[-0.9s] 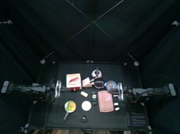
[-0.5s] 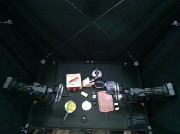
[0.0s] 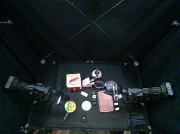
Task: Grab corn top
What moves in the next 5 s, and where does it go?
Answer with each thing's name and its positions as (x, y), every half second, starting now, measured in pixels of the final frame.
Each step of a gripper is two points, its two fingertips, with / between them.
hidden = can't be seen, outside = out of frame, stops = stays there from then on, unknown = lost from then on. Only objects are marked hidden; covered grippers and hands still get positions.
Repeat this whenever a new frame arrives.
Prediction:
robot's left gripper: (71, 100)/(71, 100) (72, 101)/(72, 101) (71, 102)/(71, 102) (71, 104)/(72, 106) (72, 108)/(73, 111) (71, 108)/(73, 112) (71, 108)/(73, 112) (71, 107)/(74, 112) (71, 107)/(74, 112) (71, 106)/(74, 111) (71, 106)/(74, 110)

